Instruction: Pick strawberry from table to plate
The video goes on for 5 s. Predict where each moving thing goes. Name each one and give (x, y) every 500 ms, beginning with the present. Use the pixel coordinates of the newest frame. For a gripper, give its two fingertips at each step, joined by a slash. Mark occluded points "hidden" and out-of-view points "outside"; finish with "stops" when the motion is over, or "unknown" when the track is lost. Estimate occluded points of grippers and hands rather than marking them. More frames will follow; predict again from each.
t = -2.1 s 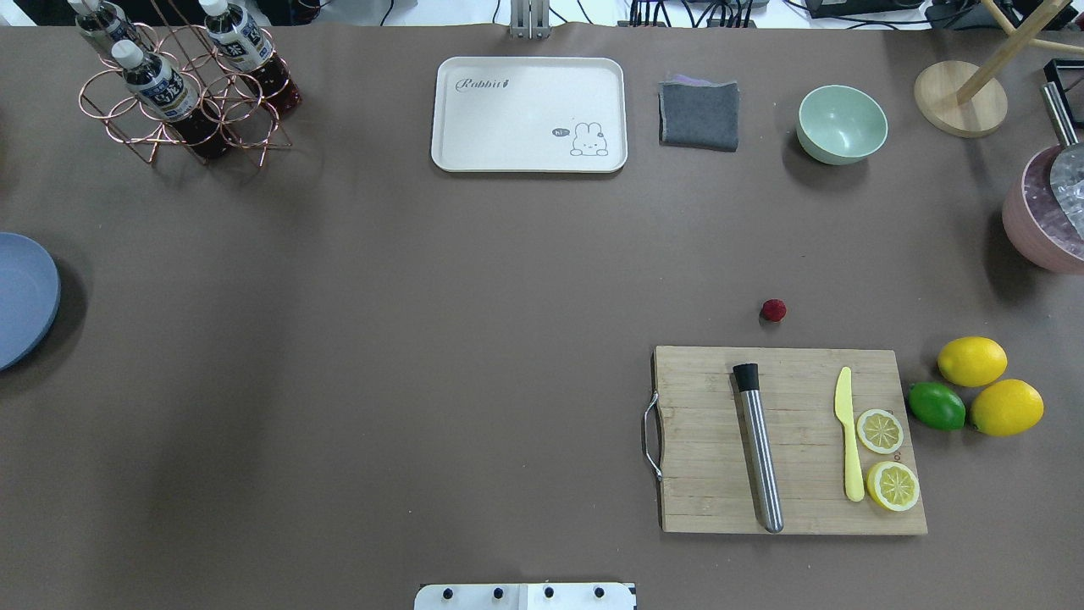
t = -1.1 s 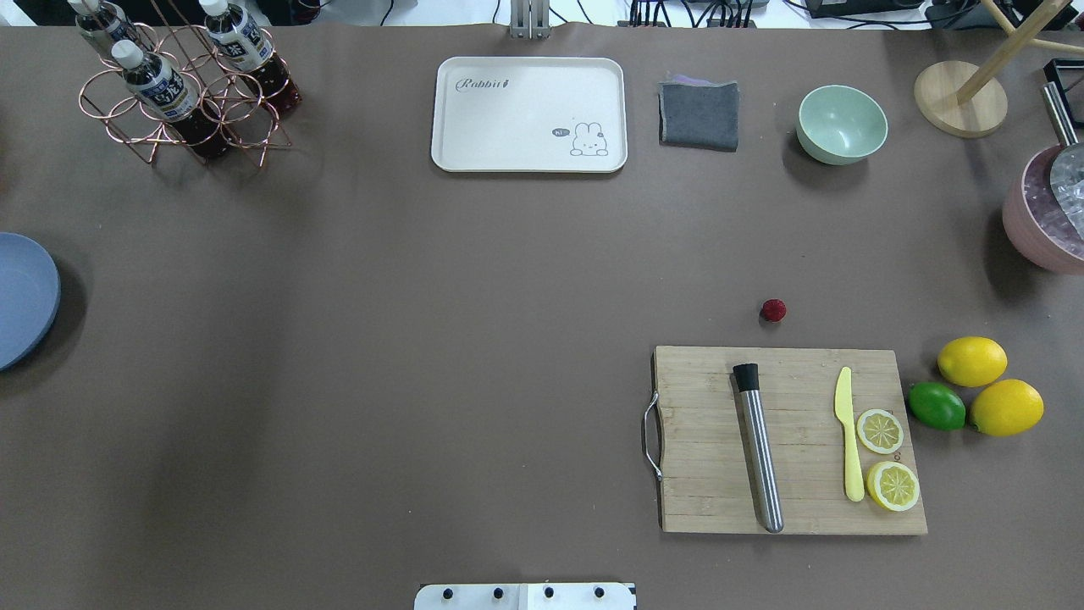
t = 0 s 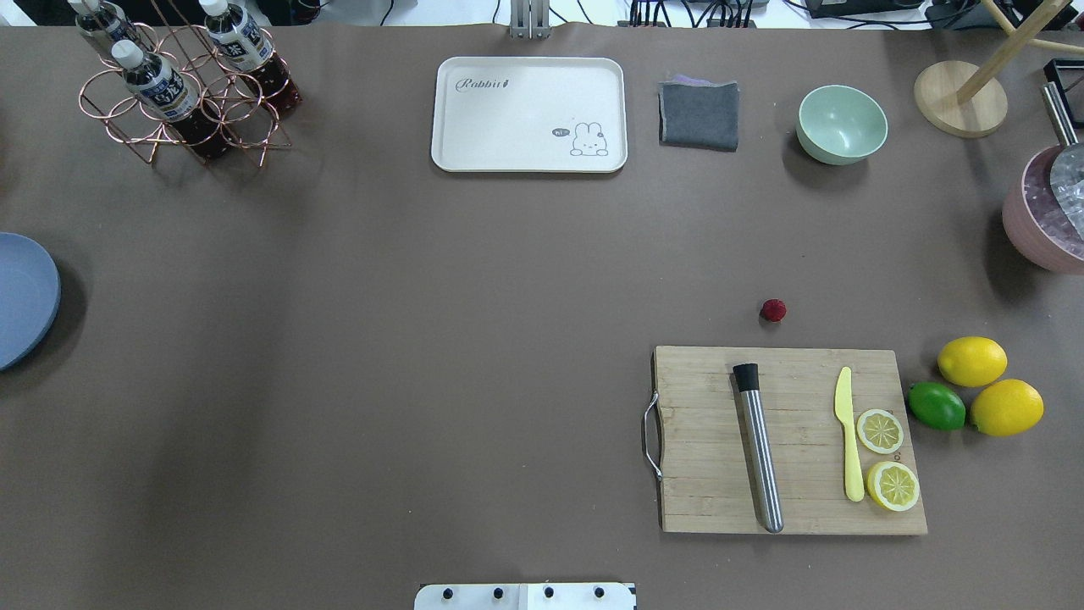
robot's right gripper: outside outside outside outside outside outside (1055, 146)/outside (984, 147)/(1050, 149) (936, 147)/(1001, 153) (894, 158)/(958, 166) (880, 164)/(944, 172)

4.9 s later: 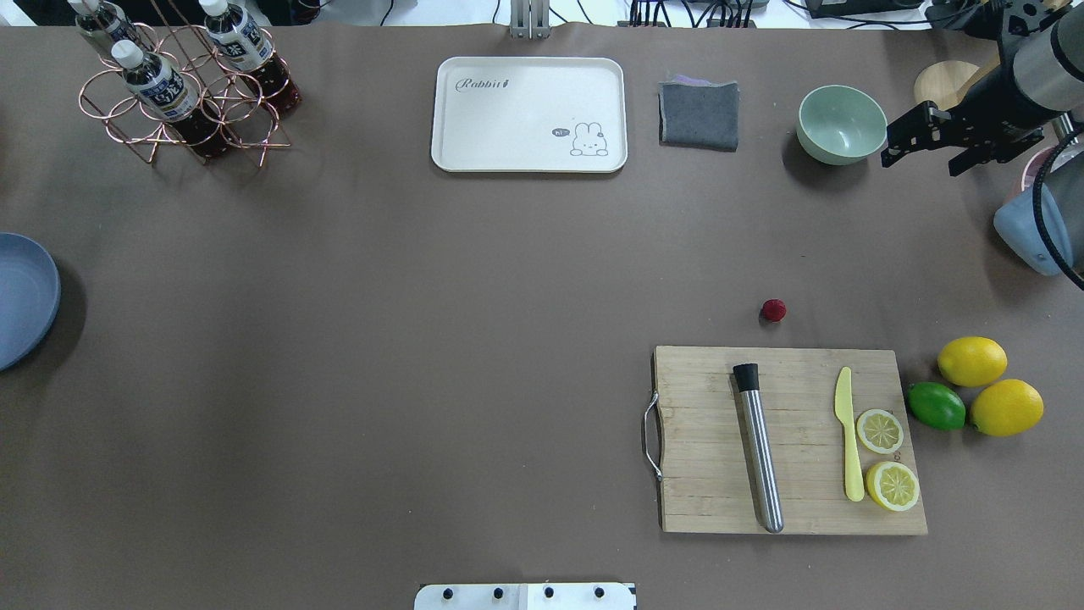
blue plate: (0, 307) (0, 307) (0, 307) (0, 307) (0, 308) (0, 320) (47, 273) (123, 210) (239, 222) (423, 258) (453, 271)
robot's left gripper: outside outside outside outside outside outside outside (59, 220)/(61, 220) (218, 241)/(221, 240) (350, 277)/(352, 276) (398, 294)/(400, 293)
robot's right gripper: (884, 162)/(948, 170) (868, 169)/(932, 178) (863, 172)/(927, 181) (859, 172)/(923, 181) (855, 175)/(919, 184) (849, 178)/(912, 186) (835, 176)/(898, 184) (812, 189)/(875, 194) (787, 212)/(848, 213) (761, 244)/(821, 243) (748, 285)/(807, 280)

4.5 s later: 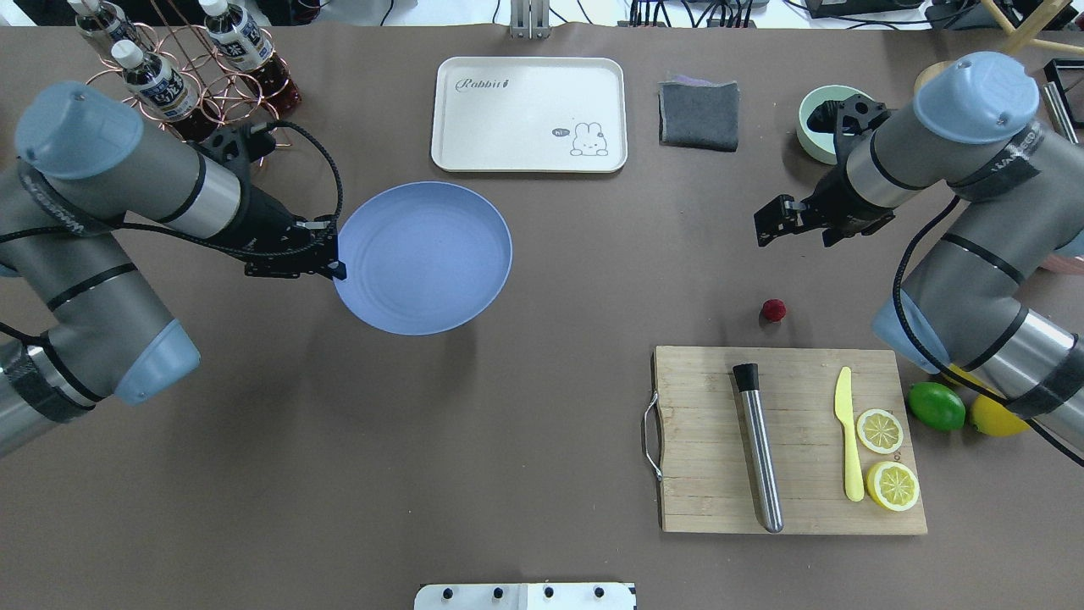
blue plate: (422, 258) (451, 270) (481, 283) (501, 306) (511, 341) (513, 350) stops
red strawberry: (772, 312) (772, 312) (772, 312) (772, 312) (772, 312) (772, 312) (773, 309) (747, 278) (657, 249) (593, 298) (547, 336)
robot's left gripper: (346, 276)/(348, 275) (396, 292)/(399, 291) (417, 310)/(420, 309) (426, 326)/(429, 325) (437, 359)/(440, 358) (425, 366)/(456, 357) (404, 350)/(460, 332) (325, 288)/(382, 280) (206, 199)/(263, 207) (105, 169)/(159, 183) (45, 173)/(98, 188)
robot's right gripper: (762, 242)/(822, 241) (748, 283)/(807, 279) (743, 300)/(802, 297) (742, 308)/(801, 305) (743, 309)/(802, 307) (751, 311)/(794, 310) (759, 299)/(780, 298) (728, 257)/(749, 257) (638, 246)/(660, 246) (571, 295)/(594, 295) (536, 337)/(558, 335)

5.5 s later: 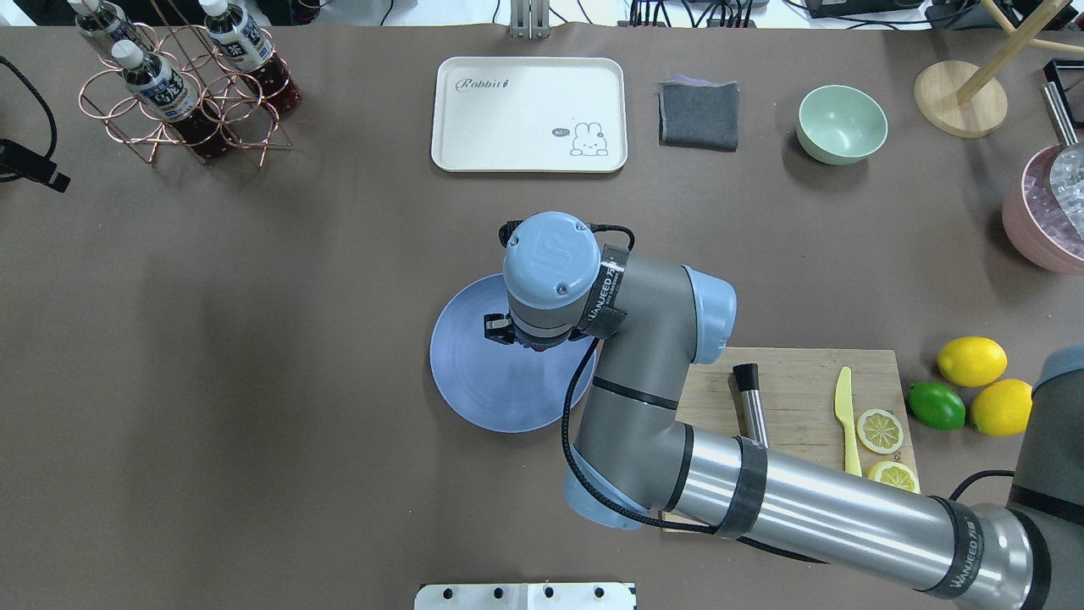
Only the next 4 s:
robot's left gripper: outside/(51, 184) outside/(39, 183) outside/(37, 184) outside/(17, 174) outside outside outside outside outside
robot's right gripper: (517, 345)/(539, 344) (502, 356)/(524, 355) (490, 346)/(547, 345) (562, 274)/(634, 277) (830, 197)/(906, 186) outside outside outside outside

